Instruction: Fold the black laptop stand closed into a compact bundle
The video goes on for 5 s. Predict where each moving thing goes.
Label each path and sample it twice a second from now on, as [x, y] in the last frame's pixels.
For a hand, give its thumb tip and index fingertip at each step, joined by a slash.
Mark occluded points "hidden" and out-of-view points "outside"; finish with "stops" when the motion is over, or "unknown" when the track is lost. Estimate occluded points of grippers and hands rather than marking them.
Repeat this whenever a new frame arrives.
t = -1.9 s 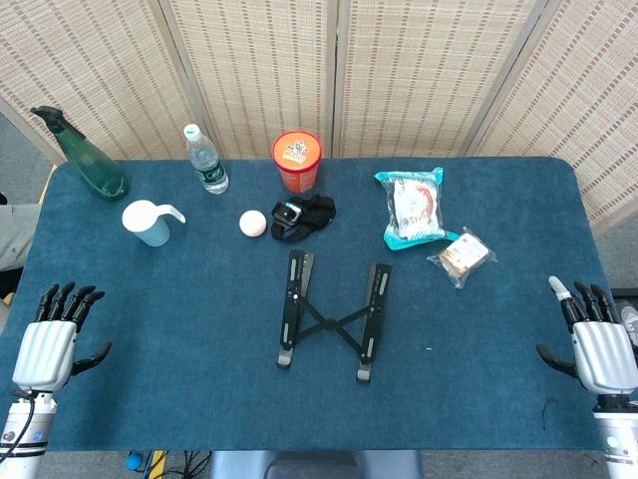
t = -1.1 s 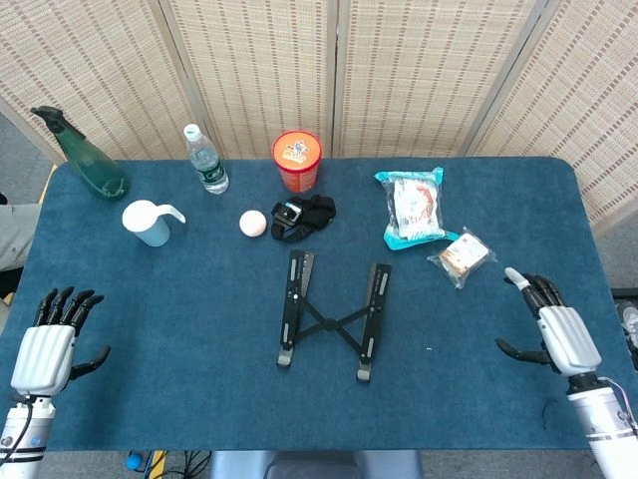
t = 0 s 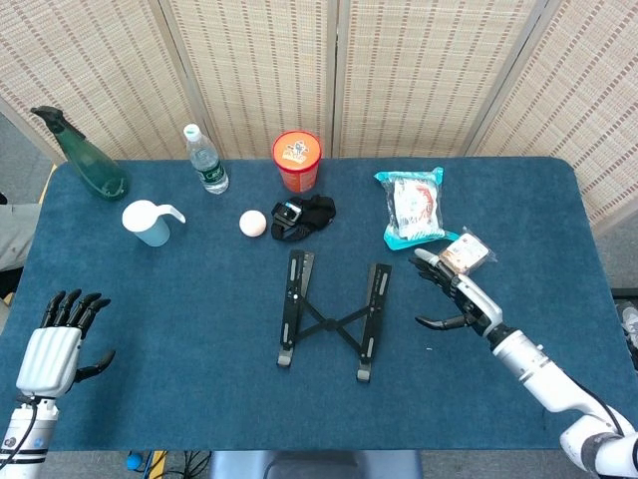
black folding laptop stand: [333, 315] [332, 316] [324, 320] [322, 327] [320, 333] stops
left robot hand: [114, 350]/[110, 300] [118, 351]/[115, 300] [118, 353]/[115, 302] [119, 353]/[117, 302] [120, 355]/[118, 304] [121, 355]/[118, 304] [122, 356]/[119, 305] [121, 357]/[118, 306] [122, 358]/[119, 306] [124, 358]/[121, 306] [134, 355]/[135, 303]
right robot hand: [416, 318]/[416, 251] [392, 308]/[391, 246] [374, 312]/[368, 254] [378, 340]/[359, 270] [383, 394]/[349, 314] [388, 405]/[353, 324] [384, 396]/[354, 320] [375, 392]/[348, 321] [371, 393]/[346, 328] [372, 395]/[347, 332] [381, 386]/[356, 318]

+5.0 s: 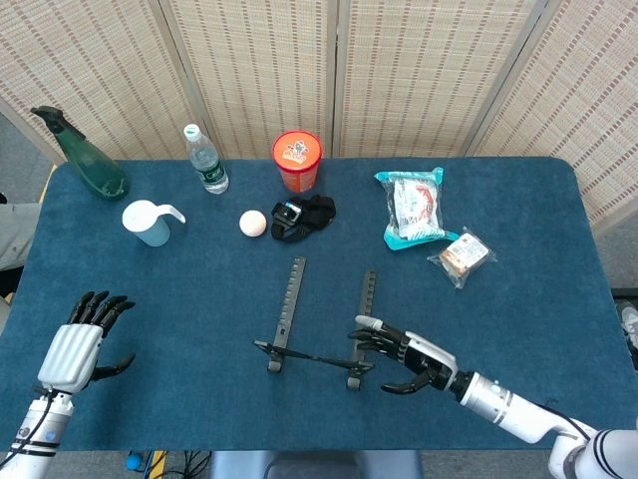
left robot hand: [134, 355]/[135, 303] [181, 348]/[194, 299] [230, 361]/[245, 325] [251, 371]/[268, 339] [255, 376]/[273, 344] [256, 381]/[275, 350] [259, 388]/[278, 357] [261, 394]/[279, 362] [255, 377]/[272, 347] [225, 343]/[237, 304] [205, 334]/[214, 293]
right robot hand: [381, 386]/[356, 318] [413, 346]/[395, 262] [414, 346]/[399, 264] [418, 345]/[405, 265] [420, 344]/[408, 265] [422, 343]/[410, 264] [423, 342]/[411, 264] [425, 341]/[414, 263] [423, 344]/[412, 264] [413, 372]/[390, 290] [385, 376]/[358, 297]

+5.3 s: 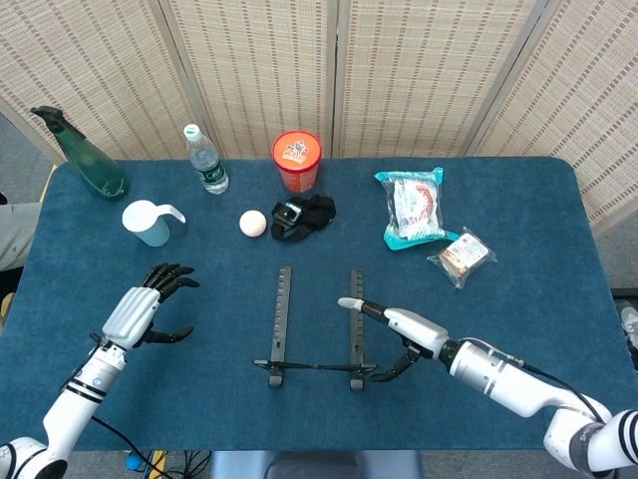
black folding laptop stand: [318, 342] [318, 337] [319, 327] [318, 327] [318, 327] [318, 327] [318, 327] [316, 327] [313, 326] [311, 316] [307, 315]
left robot hand: [192, 328]/[199, 285] [188, 326]/[194, 283] [194, 318]/[205, 275] [222, 311]/[242, 265] [254, 307]/[279, 260] [266, 306]/[290, 258] stops
right robot hand: [369, 378]/[339, 301] [355, 340]/[339, 266] [371, 323]/[357, 252] [381, 349]/[344, 290] [387, 359]/[345, 310] [387, 355]/[346, 309] [381, 351]/[340, 307] [370, 348]/[329, 307] [358, 346]/[317, 308] [350, 343]/[310, 305] [341, 339]/[301, 301]

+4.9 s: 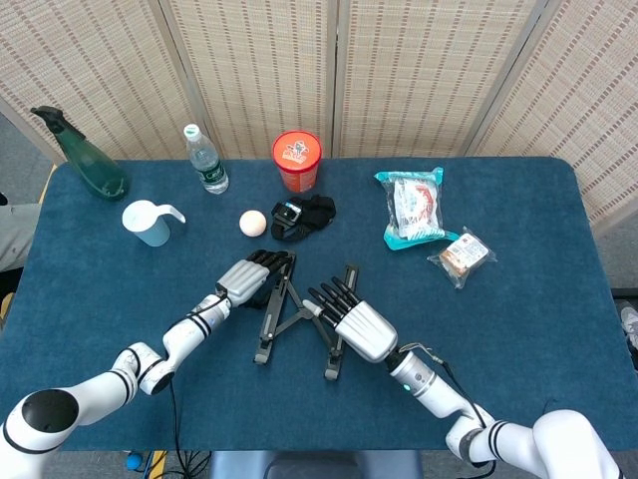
black folding laptop stand: [308, 315] [302, 314] [304, 318] [304, 318] [304, 318] [304, 318] [304, 318] [301, 318] [298, 317] stops
left robot hand: [266, 303]/[292, 259] [270, 308]/[294, 262] [271, 312]/[291, 262] [245, 298]/[260, 245] [231, 293]/[241, 238] [224, 291]/[233, 236] stops
right robot hand: [344, 340]/[304, 302] [329, 335]/[289, 295] [330, 337]/[288, 300] [341, 354]/[286, 318] [339, 357]/[277, 333] [336, 348]/[275, 331] [331, 343]/[270, 330] [324, 340]/[263, 328] [315, 338]/[264, 329] [309, 337]/[267, 327] [313, 336]/[260, 319]

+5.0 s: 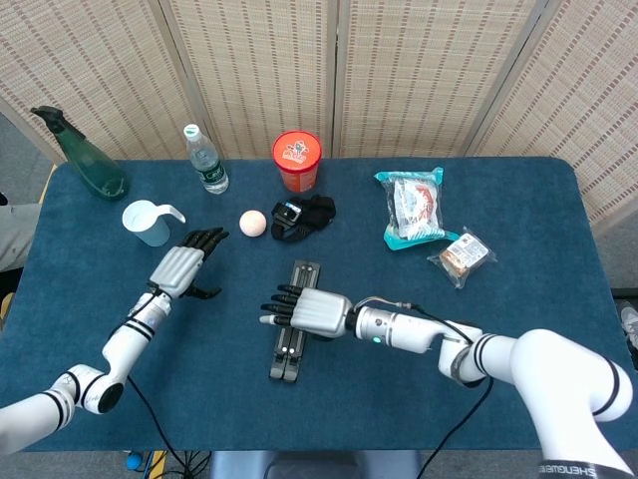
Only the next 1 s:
left robot hand: [220, 289]/[229, 234] [186, 289]/[187, 231] [142, 309]/[131, 249]
right robot hand: [313, 336]/[260, 319] [392, 306]/[356, 262] [487, 318]/[477, 262]

